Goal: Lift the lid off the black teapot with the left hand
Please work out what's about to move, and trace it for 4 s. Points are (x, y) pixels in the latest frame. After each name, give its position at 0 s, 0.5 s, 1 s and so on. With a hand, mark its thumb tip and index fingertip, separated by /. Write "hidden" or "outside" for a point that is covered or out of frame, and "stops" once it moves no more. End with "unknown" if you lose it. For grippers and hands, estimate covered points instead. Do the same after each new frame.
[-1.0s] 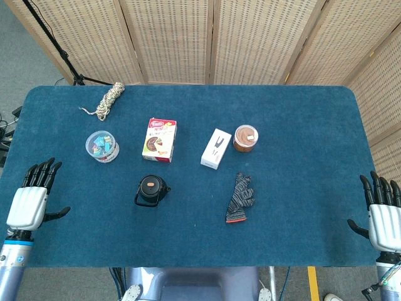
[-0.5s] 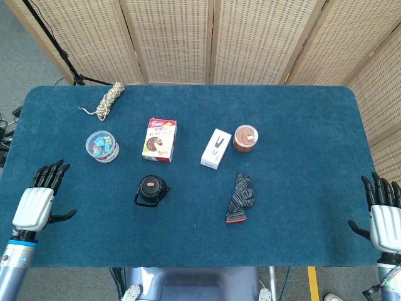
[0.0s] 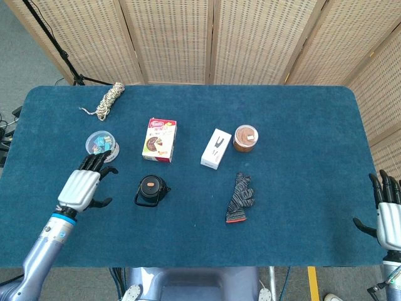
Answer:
black teapot lid: (150, 186) (150, 186) (150, 186) (150, 186) (150, 186) (151, 187) (144, 183) (127, 178) (118, 177)
left hand: (112, 199)/(117, 172) (135, 191)/(142, 173) (140, 191)/(145, 177) (145, 189)/(148, 180) (146, 188)/(150, 181) (147, 188)/(149, 182) (140, 185)/(143, 178) (124, 181)/(126, 174) (115, 179)/(117, 173)
right hand: (354, 219)/(370, 174) (358, 218)/(377, 173) (360, 218)/(378, 174) (362, 218)/(383, 173) (364, 218)/(386, 172) (365, 218)/(386, 172) (363, 219)/(384, 173) (360, 220)/(379, 174) (357, 221)/(373, 175)

